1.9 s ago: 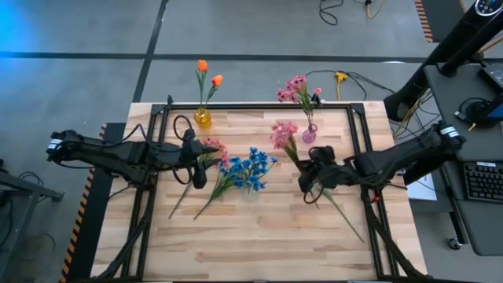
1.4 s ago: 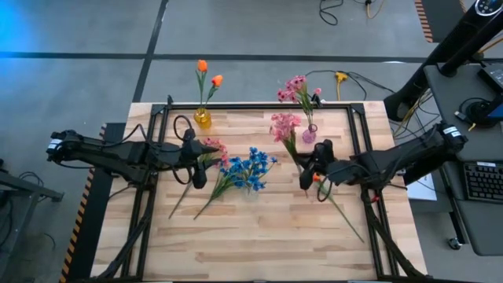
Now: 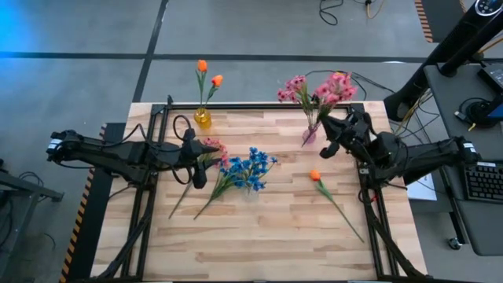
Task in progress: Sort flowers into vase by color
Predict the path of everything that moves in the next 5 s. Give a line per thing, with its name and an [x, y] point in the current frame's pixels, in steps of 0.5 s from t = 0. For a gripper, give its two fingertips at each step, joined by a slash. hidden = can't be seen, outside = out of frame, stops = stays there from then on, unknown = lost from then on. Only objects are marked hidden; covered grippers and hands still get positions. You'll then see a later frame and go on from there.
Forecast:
pink flower sprig: [329, 99] [337, 91] [341, 84] [342, 82] [340, 82] [336, 83] [332, 84] [332, 85] stops
robot's right gripper: [321, 114]/[321, 114] [330, 103]/[330, 103] [331, 96]/[332, 96] [334, 92]/[334, 92] [328, 92]/[328, 92] [326, 93]/[326, 93] [325, 96]/[325, 95] [325, 96]/[325, 96] stops

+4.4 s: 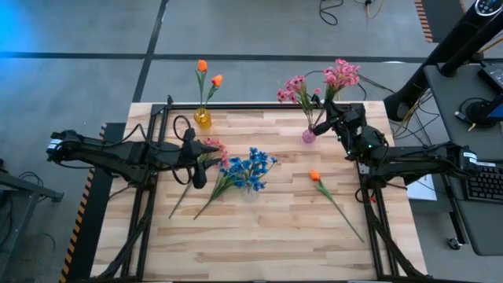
robot's left gripper: [219, 151]/[222, 159] [219, 151]/[222, 159] [219, 151]/[222, 159] [219, 151]/[222, 159] [219, 151]/[222, 159] [219, 151]/[222, 159] [219, 151]/[222, 159] [219, 151]/[222, 159] [219, 151]/[222, 159] [224, 161]/[226, 169] [216, 184]/[218, 192]
robot's right gripper: [327, 99]/[327, 98] [327, 99]/[327, 99] [326, 100]/[328, 99] [325, 100]/[330, 98] [323, 101]/[331, 98] [325, 104]/[333, 101] [324, 104]/[332, 100] [319, 108]/[327, 104] [312, 122]/[319, 117] [307, 152]/[311, 146] [310, 193]/[313, 187]

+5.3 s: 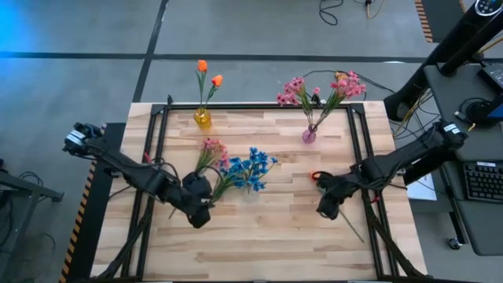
blue flower sprig: [224, 182] [224, 182] [224, 182] [225, 183] [225, 183] [225, 183] [217, 177] [209, 167] [204, 158] [205, 166] [222, 211]
robot's left gripper: [212, 198]/[214, 205] [212, 193]/[217, 204] [211, 190]/[216, 202] [210, 191]/[215, 200] [211, 195]/[213, 198] [209, 195]/[209, 195] [206, 191]/[206, 191] [199, 177]/[199, 177] [197, 168]/[197, 168] [199, 180]/[199, 180] [211, 209]/[211, 209]
robot's right gripper: [317, 211]/[320, 205] [317, 212]/[320, 206] [316, 210]/[319, 204] [315, 209]/[318, 202] [315, 208]/[318, 202] [315, 208]/[318, 202] [314, 207]/[317, 201] [310, 208]/[312, 201] [301, 207]/[301, 199] [295, 206]/[294, 196] [288, 214]/[286, 203]

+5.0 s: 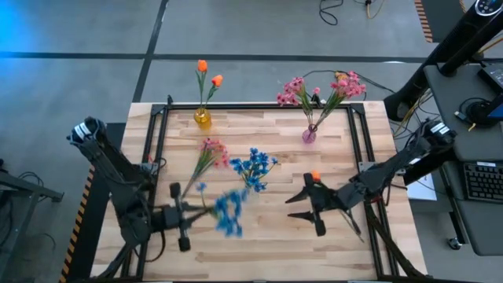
blue flower sprig: [222, 211] [232, 233] [242, 255] [245, 255] [248, 254] [251, 248] [254, 247] [257, 243] [268, 230] [279, 205] [286, 192]
robot's left gripper: [211, 209]/[211, 209] [218, 244]/[218, 244] [236, 244]/[236, 244] [238, 250]/[238, 250] [245, 244]/[245, 244] [249, 238]/[249, 238] [249, 236]/[249, 238] [250, 229]/[250, 240] [243, 222]/[243, 237] [228, 199]/[230, 213] [223, 191]/[224, 203]
robot's right gripper: [288, 214]/[286, 203] [281, 235]/[278, 223] [264, 253]/[261, 240] [254, 254]/[252, 240] [249, 253]/[246, 232] [246, 249]/[244, 232] [245, 243]/[244, 235] [246, 239]/[246, 238] [261, 225]/[260, 224] [264, 198]/[264, 197] [270, 191]/[270, 190]

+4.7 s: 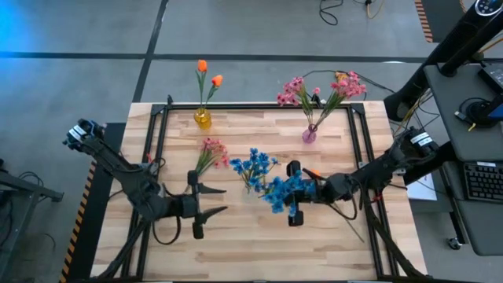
robot's left gripper: [226, 193]/[227, 206] [224, 188]/[225, 200] [225, 185]/[227, 196] [225, 183]/[227, 195] [225, 183]/[227, 195] [225, 183]/[227, 195] [225, 183]/[227, 195] [225, 183]/[227, 195] [225, 183]/[227, 195] [225, 183]/[227, 195] [240, 195]/[242, 207]
robot's right gripper: [267, 192]/[267, 191] [269, 187]/[269, 186] [267, 184]/[267, 183] [264, 185]/[264, 184] [262, 185]/[262, 184] [261, 185]/[261, 184] [260, 185]/[261, 184] [259, 185]/[260, 180] [258, 187]/[259, 178] stops

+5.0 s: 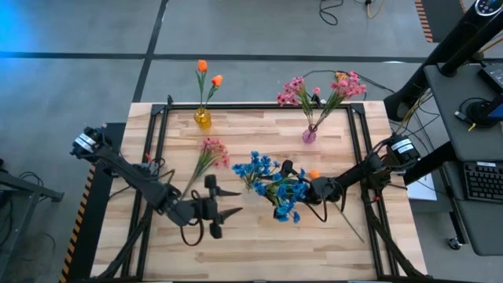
robot's left gripper: [240, 195]/[242, 207] [251, 188]/[255, 199] [254, 190]/[257, 201] [246, 188]/[250, 199] [256, 192]/[259, 202] [258, 186]/[261, 195] [258, 183]/[261, 192] [259, 185]/[260, 189] [260, 184]/[262, 189] [261, 183]/[262, 186] [261, 184]/[261, 185]

